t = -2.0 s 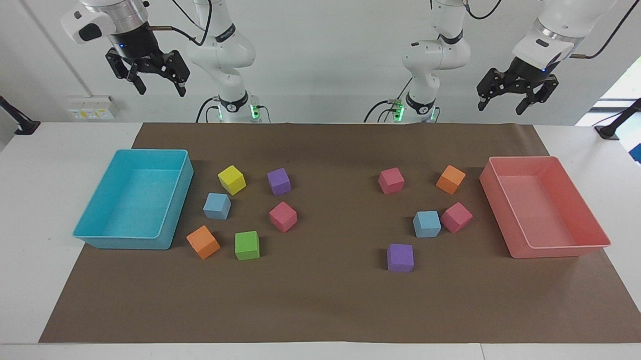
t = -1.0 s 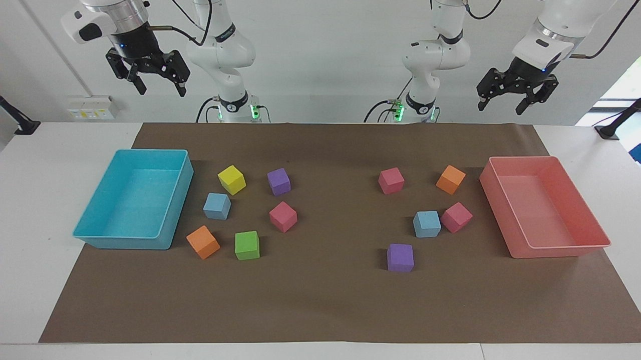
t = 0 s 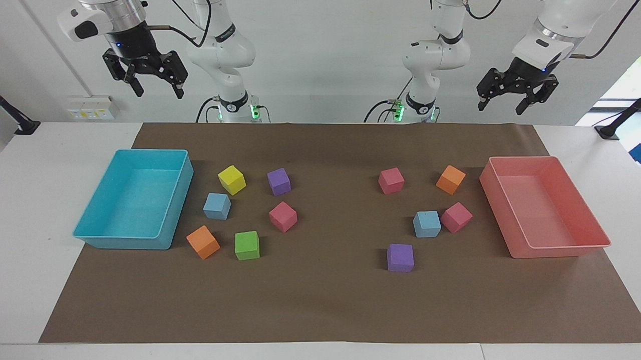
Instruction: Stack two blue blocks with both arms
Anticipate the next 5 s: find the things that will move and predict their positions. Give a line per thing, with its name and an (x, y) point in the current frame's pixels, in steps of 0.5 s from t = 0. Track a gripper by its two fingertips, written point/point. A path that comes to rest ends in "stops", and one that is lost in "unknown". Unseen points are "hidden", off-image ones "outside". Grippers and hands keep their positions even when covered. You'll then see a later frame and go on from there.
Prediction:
robot's right gripper: (142, 94)/(180, 96) (139, 94)/(176, 96) (138, 94)/(175, 97) (138, 94)/(175, 97) (138, 94)/(175, 97) (138, 94)/(175, 97) (140, 103)/(176, 106) (151, 136)/(185, 139) (168, 168)/(200, 170) (181, 191)/(211, 194) (198, 199)/(226, 203)

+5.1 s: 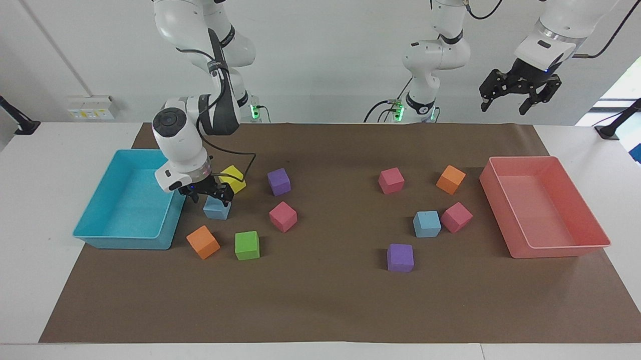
blue block: (216, 206) (216, 206) (216, 206) (216, 206) (214, 207) (213, 207) (226, 198) (268, 193) (324, 193) (335, 195) (339, 197)
robot's right gripper: (198, 201)/(225, 205) (200, 204)/(227, 208) (201, 204)/(227, 208) (202, 203)/(228, 207) (207, 206)/(223, 208) (203, 205)/(219, 208) (215, 197)/(234, 198) (258, 190)/(276, 190) (314, 192)/(331, 192) (327, 195)/(343, 195) (331, 198)/(345, 197)

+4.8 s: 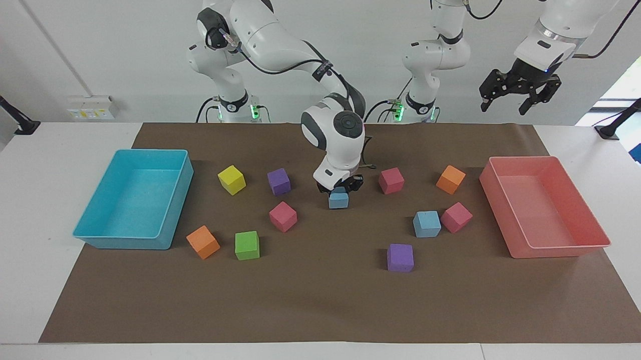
robot's left gripper: (486, 109)/(522, 111) (486, 109)/(522, 111) (486, 108)/(522, 111) (485, 126)/(521, 129) (475, 161)/(510, 164) (448, 192)/(480, 194) (428, 218)/(457, 218) (420, 226)/(448, 226) (414, 227)/(442, 227) (417, 227)/(442, 227) (423, 229)/(441, 229)
robot's right gripper: (330, 197)/(345, 196) (330, 199)/(345, 198) (328, 198)/(349, 198) (326, 193)/(349, 192) (318, 194)/(323, 194) (315, 196)/(315, 196) (320, 194)/(320, 194) (322, 194)/(322, 194) (323, 197)/(323, 197) stops

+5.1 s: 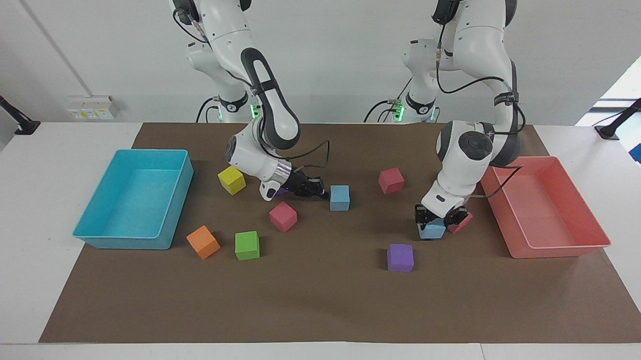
blue block: (432, 225) (409, 207) (372, 193) (355, 188) (347, 189) (343, 190) stops
robot's left gripper: (423, 228)/(442, 229) (398, 209)/(418, 210) (360, 194)/(379, 194) (345, 188)/(363, 190) (338, 191)/(356, 192) (334, 193)/(352, 194) stops

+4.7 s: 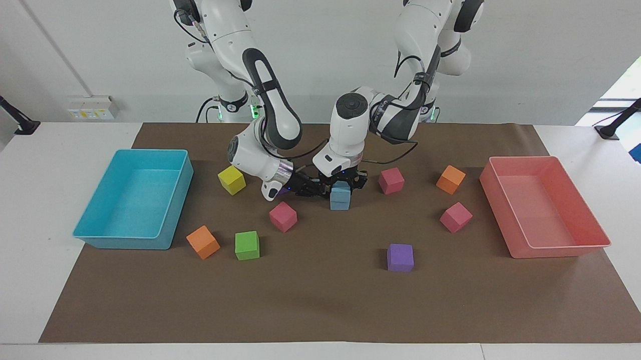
robot's left gripper: (332, 192)/(349, 193) (332, 191)/(350, 193) (333, 190)/(351, 192) (332, 190)/(350, 192) (333, 190)/(350, 192) (332, 191)/(349, 192) (328, 189)/(355, 192) (327, 188)/(355, 191) (344, 185)/(375, 187) (391, 166)/(425, 168) (441, 155)/(476, 159)
robot's right gripper: (328, 197)/(328, 197) (328, 197)/(328, 197) (328, 197)/(328, 197) (328, 197)/(328, 197) (328, 197)/(328, 197) (328, 197)/(328, 197) (328, 197)/(328, 197) (328, 197)/(328, 197) (328, 198)/(328, 198) (314, 200)/(315, 200) (279, 202)/(289, 199)

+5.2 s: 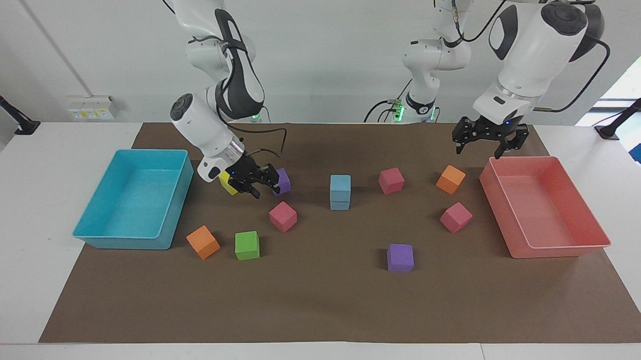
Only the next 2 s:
robot's left gripper: (461, 152)/(497, 156) (485, 140)/(523, 144) (487, 125)/(525, 129) (484, 116)/(520, 122) (484, 108)/(520, 114)
robot's right gripper: (259, 197)/(277, 192) (188, 177)/(220, 175) (156, 139)/(192, 140) (136, 110)/(174, 115) (139, 102)/(176, 106)

